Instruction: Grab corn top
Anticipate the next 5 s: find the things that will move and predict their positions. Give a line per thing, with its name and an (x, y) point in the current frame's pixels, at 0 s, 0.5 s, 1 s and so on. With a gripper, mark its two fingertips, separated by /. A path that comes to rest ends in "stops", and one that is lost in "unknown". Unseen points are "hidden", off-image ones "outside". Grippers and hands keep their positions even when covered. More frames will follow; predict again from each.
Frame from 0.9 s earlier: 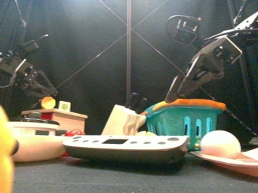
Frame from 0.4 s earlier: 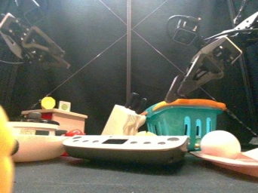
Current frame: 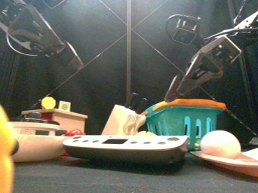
yellow toy corn: (6, 152) (6, 152) (6, 152) (6, 152) (6, 152) (6, 152) (6, 152) (34, 135) (35, 133) (27, 136) (41, 130)
robot's left gripper: (79, 61)/(55, 43) (71, 53)/(6, 17) (74, 56)/outside (51, 62)/outside (59, 77)/outside (60, 81)/outside (56, 79)/outside (49, 71)/outside (59, 83)/outside (78, 71)/outside (79, 80)/outside
robot's right gripper: (181, 84)/(169, 94) (181, 83)/(170, 94) (182, 84)/(170, 95) (182, 85)/(170, 96) (182, 86)/(171, 96) (182, 87)/(170, 97) (179, 87)/(168, 97) (179, 87)/(168, 97) (179, 88)/(168, 97) stops

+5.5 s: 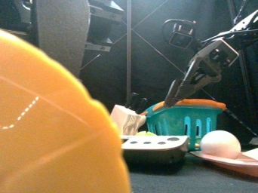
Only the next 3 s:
yellow toy corn: (56, 123) (25, 149) (7, 164) hidden hidden (0, 160) (8, 154)
robot's left gripper: (65, 87)/outside (54, 89)/outside (72, 42)/(3, 11) (72, 49)/outside (59, 59)/outside (63, 97)/outside (58, 118)/outside

